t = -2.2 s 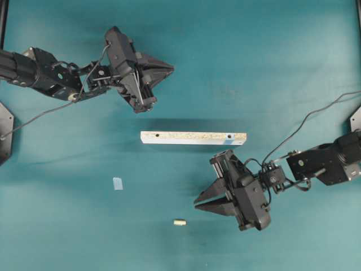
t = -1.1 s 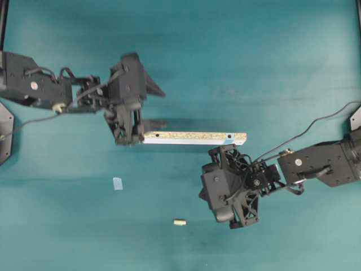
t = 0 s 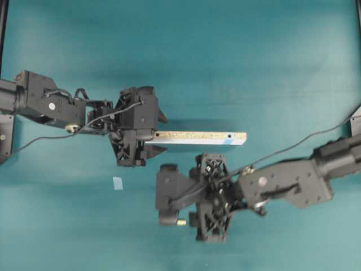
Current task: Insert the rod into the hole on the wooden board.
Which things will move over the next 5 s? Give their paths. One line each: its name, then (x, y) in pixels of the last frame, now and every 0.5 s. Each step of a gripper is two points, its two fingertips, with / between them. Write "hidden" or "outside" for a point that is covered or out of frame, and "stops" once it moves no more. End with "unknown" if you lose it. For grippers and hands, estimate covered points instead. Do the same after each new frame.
robot's right gripper: (182, 217)/(185, 189) (171, 225)/(175, 197) (165, 232)/(168, 205) (165, 233)/(169, 206) (163, 234)/(167, 207) (161, 232)/(165, 210) (163, 231)/(167, 211) (163, 232)/(168, 211) (164, 229)/(167, 214) (165, 228)/(168, 215) (166, 229)/(168, 218)

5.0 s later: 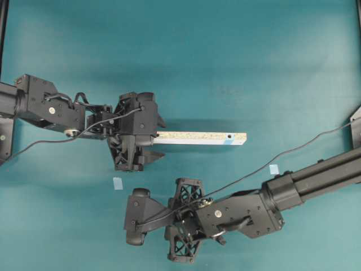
short wooden rod: hidden hidden hidden hidden hidden hidden (185, 170) (195, 153) (204, 137) (217, 128) (227, 123)
robot's left gripper: (165, 123)/(163, 157) (165, 123)/(163, 157) (165, 123)/(163, 157) (163, 123)/(161, 157) (162, 123)/(160, 157) (162, 123)/(160, 157) (162, 123)/(160, 153) (164, 125)/(163, 150) (164, 123)/(163, 148) (164, 122)/(163, 147) (162, 125)/(161, 144)
robot's right gripper: (166, 229)/(168, 218) (168, 228)/(169, 224) (167, 227)/(168, 223) (157, 217)/(157, 213) (153, 207)/(153, 202) (173, 188)/(173, 184) (179, 171)/(180, 166) (194, 156)/(194, 152) (206, 142)/(205, 138) (220, 124)/(220, 120) (232, 125)/(232, 121)

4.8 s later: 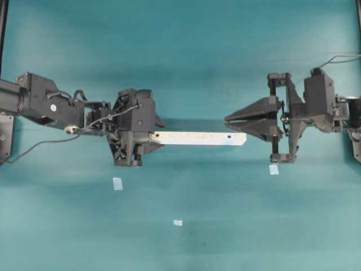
short wooden rod: (227, 122) (228, 124) (229, 125) (231, 126) (226, 128) (223, 130) (222, 132) (223, 133) (225, 134) (227, 134) (228, 135)
robot's left gripper: (164, 123)/(162, 146) (161, 127)/(160, 143) (160, 129)/(160, 141) stops
robot's right gripper: (230, 124)/(230, 120) (234, 125)/(234, 121) (230, 127)/(229, 123) (235, 128)/(235, 124) (228, 130)/(227, 126) (225, 132)/(225, 128) (224, 134)/(224, 130) (226, 135)/(226, 132) (228, 138)/(228, 135) (233, 141)/(233, 137) (232, 143)/(232, 139)

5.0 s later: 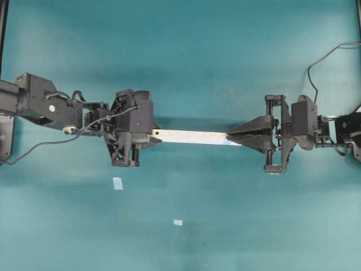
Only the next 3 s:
robot's left gripper: (160, 129)/(159, 141) (160, 129)/(159, 141) (160, 129)/(159, 141) (160, 130)/(159, 142) (160, 130)/(160, 142) (160, 122)/(159, 152) (159, 119)/(157, 150)
robot's right gripper: (232, 143)/(232, 139) (232, 143)/(232, 140) (232, 143)/(232, 139) (233, 148)/(233, 129) (232, 134)/(232, 114) (234, 135)/(234, 115) (237, 133)/(237, 114)

